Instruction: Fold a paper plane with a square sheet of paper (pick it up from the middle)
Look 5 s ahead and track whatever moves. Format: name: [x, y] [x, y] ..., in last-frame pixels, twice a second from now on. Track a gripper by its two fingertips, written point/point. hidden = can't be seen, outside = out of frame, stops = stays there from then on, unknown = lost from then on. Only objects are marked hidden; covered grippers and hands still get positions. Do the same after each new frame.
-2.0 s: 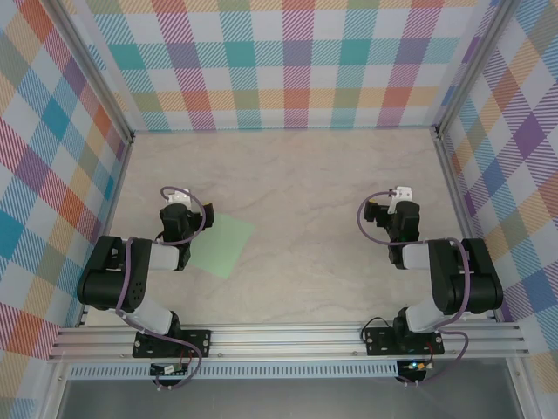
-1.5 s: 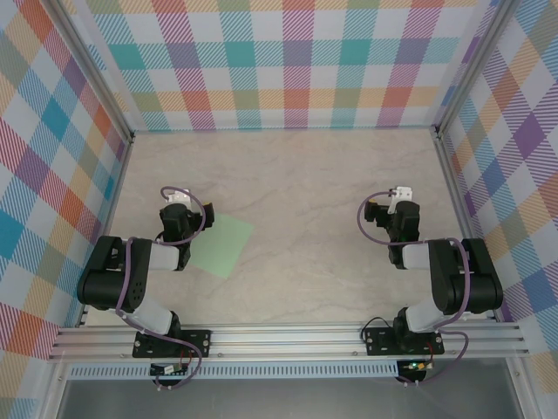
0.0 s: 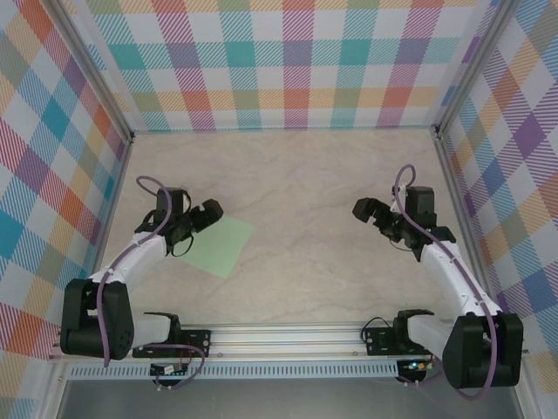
light green paper sheet: [214, 242] [229, 239] [246, 235] [261, 232] [261, 232] [262, 233] [270, 237] [277, 242] [280, 244] [288, 244] [289, 244]
robot's left gripper: [195, 224]/[218, 210] [211, 264]/[234, 250] [247, 256]/[270, 244] [249, 251]/[275, 239] [211, 250]/[234, 232] [215, 251]/[237, 236] [235, 245]/[253, 234] [252, 240]/[265, 233] [253, 245]/[266, 238] [263, 250]/[274, 243] [242, 244]/[257, 236]
robot's right gripper: [355, 208]/[377, 221] [337, 232]/[354, 245] [327, 244]/[345, 256] [315, 249]/[334, 261] [260, 235]/[280, 241] [260, 245]/[282, 250] [282, 251]/[304, 256] [292, 236]/[312, 245] [292, 238]/[312, 247] [290, 239]/[308, 247] [294, 235]/[320, 238]

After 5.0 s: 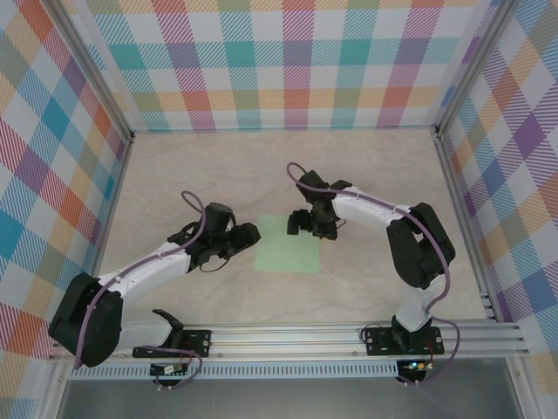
light green paper sheet: [289, 244] [288, 243] [288, 243] [288, 243] [289, 244] [289, 244] [288, 241] [285, 235] [282, 228] [288, 238] [292, 243]
robot's left gripper: [241, 244]/[257, 236] [223, 247]/[238, 236] [222, 248]/[237, 237] [222, 248]/[238, 237] [225, 252]/[242, 240] [227, 251]/[243, 239] [227, 252]/[243, 239] [226, 251]/[243, 239] [226, 251]/[243, 238] [231, 249]/[247, 235] [237, 246]/[254, 234]
robot's right gripper: [294, 234]/[319, 237] [278, 243]/[307, 242] [281, 243]/[305, 243] [285, 243]/[301, 243] [283, 233]/[301, 232] [274, 244]/[303, 243] [275, 245]/[303, 244] [282, 245]/[297, 244] [284, 229]/[294, 231] [293, 236]/[304, 242] [298, 241]/[313, 248]

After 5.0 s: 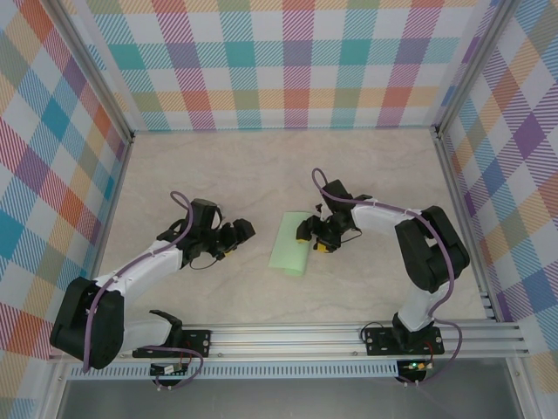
light green paper sheet: [292, 243] [296, 241] [298, 243] [299, 244] [300, 244] [300, 243] [302, 244] stops
robot's left gripper: [237, 246]/[254, 234] [232, 247]/[249, 236] [237, 252]/[251, 243] [259, 246]/[272, 238] [274, 244]/[288, 236] [287, 242]/[293, 238] [292, 239]/[292, 239] [288, 241]/[293, 238] [274, 239]/[282, 235] stops
robot's right gripper: [298, 241]/[313, 248] [302, 241]/[317, 248] [303, 243]/[319, 249] [309, 245]/[325, 250] [309, 244]/[326, 250] [309, 244]/[327, 249] [306, 239]/[323, 248] [310, 243]/[325, 251] [314, 246]/[331, 253] stops

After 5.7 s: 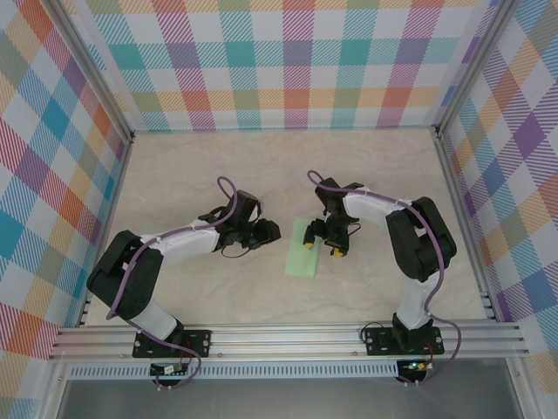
robot's left gripper: [272, 240]/[279, 237] [274, 239]/[281, 236] [274, 238]/[281, 235] [275, 238]/[282, 236] [284, 237]/[289, 234] [294, 236]/[294, 236] [297, 238]/[297, 238] stops
robot's right gripper: [310, 248]/[331, 254] [310, 248]/[332, 254] [309, 248]/[332, 254] [310, 249]/[333, 255] [310, 250]/[333, 256] [310, 250]/[333, 256] [310, 250]/[333, 256] [310, 249]/[333, 255] [321, 232]/[331, 237] [311, 241]/[311, 241] [313, 253]/[313, 253]

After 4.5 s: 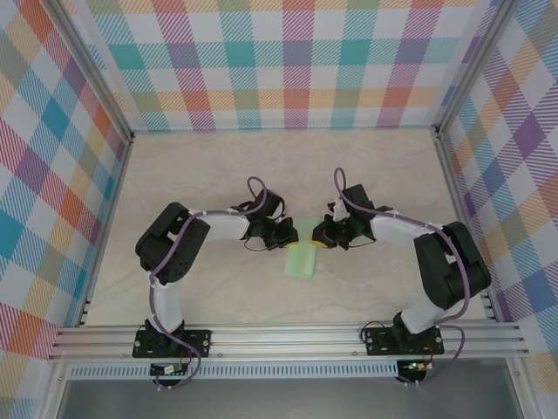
robot's right gripper: [311, 240]/[311, 240] [313, 252]/[313, 252] [314, 254]/[314, 254] [312, 262]/[312, 262] [311, 264]/[311, 264] [312, 269]/[312, 269] [310, 276]/[310, 276] [313, 276]/[313, 276] [316, 275]/[316, 275] [314, 249]/[314, 249] [315, 253]/[315, 253]

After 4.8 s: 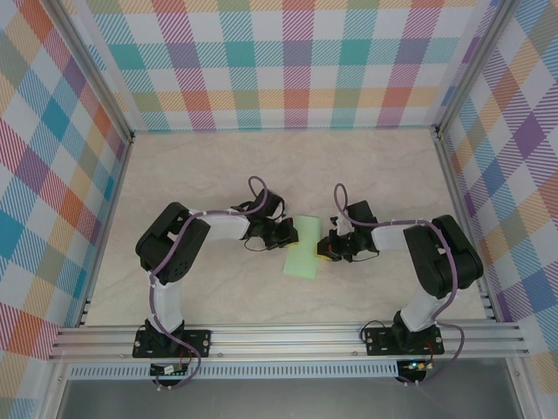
robot's left gripper: [297, 243]/[298, 243] [297, 243]/[297, 243] [297, 243]/[297, 243] [297, 243]/[297, 243] [297, 243]/[297, 243] [297, 243]/[297, 243] [297, 243]/[297, 243] [297, 243]/[297, 243] [280, 241]/[289, 238] [278, 251]/[289, 246] [279, 252]/[290, 247]
robot's right gripper: [315, 254]/[315, 254] [312, 238]/[312, 238] [314, 243]/[314, 243] [315, 235]/[315, 235] [316, 226]/[316, 226] [318, 226]/[318, 226] [320, 220]/[320, 220] [322, 220]/[322, 220] [327, 240]/[331, 243] [317, 245]/[322, 249] [312, 249]/[318, 253]

